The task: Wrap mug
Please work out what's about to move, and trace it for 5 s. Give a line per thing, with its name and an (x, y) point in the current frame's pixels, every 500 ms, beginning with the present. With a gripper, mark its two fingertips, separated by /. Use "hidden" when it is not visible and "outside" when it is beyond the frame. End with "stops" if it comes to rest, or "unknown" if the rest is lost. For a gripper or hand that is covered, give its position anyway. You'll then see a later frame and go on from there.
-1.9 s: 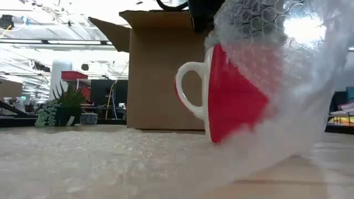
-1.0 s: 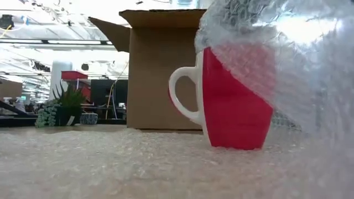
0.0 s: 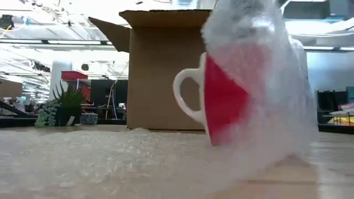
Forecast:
red and white mug: (232, 95) (238, 97) (242, 98) (242, 98) (242, 98) (242, 98) (252, 91) (258, 86) (255, 85) (251, 89) (246, 93)
bubble wrap sheet: (200, 122) (197, 107) (196, 96) (191, 93) (197, 99) (201, 107) (210, 97) (215, 89) (216, 83) (219, 72) (222, 62)
left gripper: outside outside outside outside outside outside outside (34, 93)/(43, 91) (66, 107)/(79, 106) (124, 83)/(137, 81) (183, 60)/(196, 55)
right gripper: (239, 15)/(252, 14) (234, 23)/(246, 22) (229, 28)/(242, 27) (239, 51)/(255, 50) (230, 27)/(245, 25) (264, 75)/(284, 80) (273, 65)/(293, 71) (279, 57)/(299, 64) (277, 54)/(295, 61) (270, 51)/(286, 57) (263, 47)/(278, 53)

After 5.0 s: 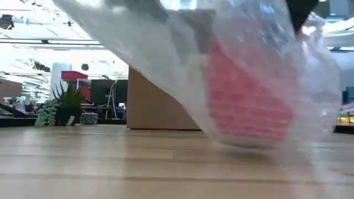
red and white mug: (246, 93) (236, 88) (232, 84) (232, 84) (232, 84) (245, 83) (253, 82) (256, 81) (259, 80) (259, 82) (259, 83)
bubble wrap sheet: (222, 62) (196, 67) (181, 74) (176, 76) (175, 77) (190, 77) (200, 78) (189, 82) (181, 85) (182, 83) (184, 81)
left gripper: (183, 60)/(196, 55) (171, 58)/(185, 55) (155, 64)/(168, 61) (155, 64)/(168, 61) (154, 65)/(168, 61) outside outside (166, 47)/(226, 33) (174, 40)/(227, 29) outside outside
right gripper: (263, 47)/(278, 53) (246, 38)/(260, 42) (233, 29)/(246, 29) (233, 29)/(246, 29) (232, 29)/(245, 29) (238, 27)/(251, 26) (242, 25)/(255, 25) (257, 25)/(271, 25) (269, 26)/(283, 26) stops

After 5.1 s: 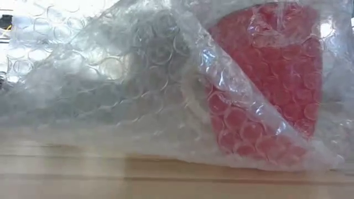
red and white mug: (259, 83) (261, 83) (264, 84) (264, 84) (265, 84) (266, 85) (266, 85) (267, 86) (263, 87) (260, 87) (256, 82)
bubble wrap sheet: (184, 82) (230, 75) (226, 74) (232, 75) (245, 75) (240, 75) (240, 76) (248, 75) (241, 76) (235, 77) (242, 81)
right gripper: (270, 26)/(284, 26) (270, 26)/(284, 26) (271, 26)/(285, 26) (271, 26)/(285, 26) (272, 27)/(286, 27) (272, 28)/(287, 28) (272, 28)/(287, 28) (273, 29)/(287, 29) (269, 30)/(284, 30) (266, 31)/(281, 31) (259, 23)/(273, 23)

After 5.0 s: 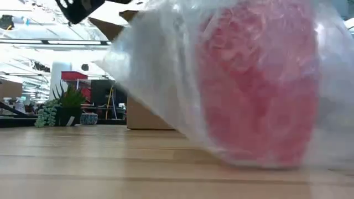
red and white mug: (256, 82) (254, 77) (254, 78) (255, 80) (245, 83) (243, 79) (246, 80) (248, 82) (251, 84) (255, 87) (261, 89)
bubble wrap sheet: (242, 81) (249, 81) (250, 81) (252, 80) (240, 83) (228, 79) (235, 80) (242, 81) (244, 81) (250, 84) (258, 86)
right gripper: (259, 23)/(273, 23) (262, 22)/(277, 23) (262, 22)/(277, 23) (262, 20)/(277, 22) (247, 21)/(262, 21) (242, 17)/(257, 17) (243, 15)/(260, 15) (243, 14)/(263, 14) (246, 9)/(262, 9) (229, 19)/(242, 18) (227, 16)/(244, 14)

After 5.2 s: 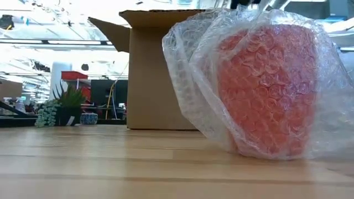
red and white mug: (264, 90) (272, 91) (271, 91) (266, 89) (261, 87) (261, 86) (269, 86) (276, 86) (279, 88) (275, 90) (258, 91)
bubble wrap sheet: (261, 86) (273, 88) (271, 85) (267, 83) (263, 82) (263, 81) (268, 81) (273, 80) (276, 81) (275, 83) (262, 83)
right gripper: (234, 9)/(254, 6) (257, 48)/(270, 48) (263, 27)/(276, 25) (257, 30)/(270, 29) (250, 34)/(264, 33) (251, 34)/(265, 33) (263, 29)/(277, 28) (275, 25)/(289, 25) (286, 27)/(301, 28) (289, 29)/(303, 31) (255, 26)/(269, 27)

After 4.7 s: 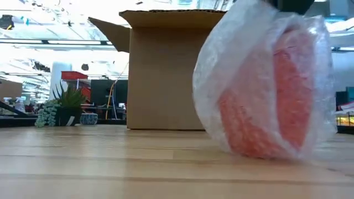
red and white mug: (262, 92) (256, 90) (261, 92) (263, 93) (273, 89) (303, 91) (307, 86) (307, 93) (308, 96) hidden hidden
bubble wrap sheet: (265, 83) (259, 82) (268, 88) (269, 87) (274, 84) (301, 83) (306, 78) (304, 83) (303, 85) hidden hidden
right gripper: (274, 32)/(289, 33) (242, 22)/(257, 22) (256, 47)/(270, 47) (251, 38)/(265, 37) (255, 42)/(269, 39) (304, 37)/(319, 37) (313, 36)/(329, 35) (326, 42)/(340, 44) (330, 43)/(343, 46) outside outside

